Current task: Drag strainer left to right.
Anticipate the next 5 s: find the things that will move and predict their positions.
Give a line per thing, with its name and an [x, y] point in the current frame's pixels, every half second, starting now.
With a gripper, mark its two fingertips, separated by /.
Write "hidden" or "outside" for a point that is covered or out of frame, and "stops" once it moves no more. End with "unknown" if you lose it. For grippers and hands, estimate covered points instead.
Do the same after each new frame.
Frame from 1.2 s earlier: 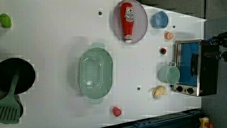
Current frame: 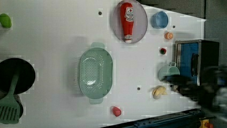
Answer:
green oval strainer: [95, 73] [95, 73] [95, 73] [96, 74] [97, 74] [102, 74] [111, 74] [123, 72] [134, 72] [143, 72] [148, 72]
black robot gripper: [163, 79]/[171, 89] [112, 82]/[125, 98] [96, 74]/[102, 92] [95, 73]/[98, 90] [98, 69]/[100, 86] [105, 66]/[106, 83] [114, 66]/[115, 82] [126, 64]/[127, 80] [136, 64]/[137, 79] [145, 64]/[145, 78] [151, 63]/[152, 77]

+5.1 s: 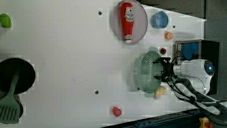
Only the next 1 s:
black robot gripper: [153, 63]/[154, 77] [161, 68]/[167, 82] [190, 63]/[196, 80]

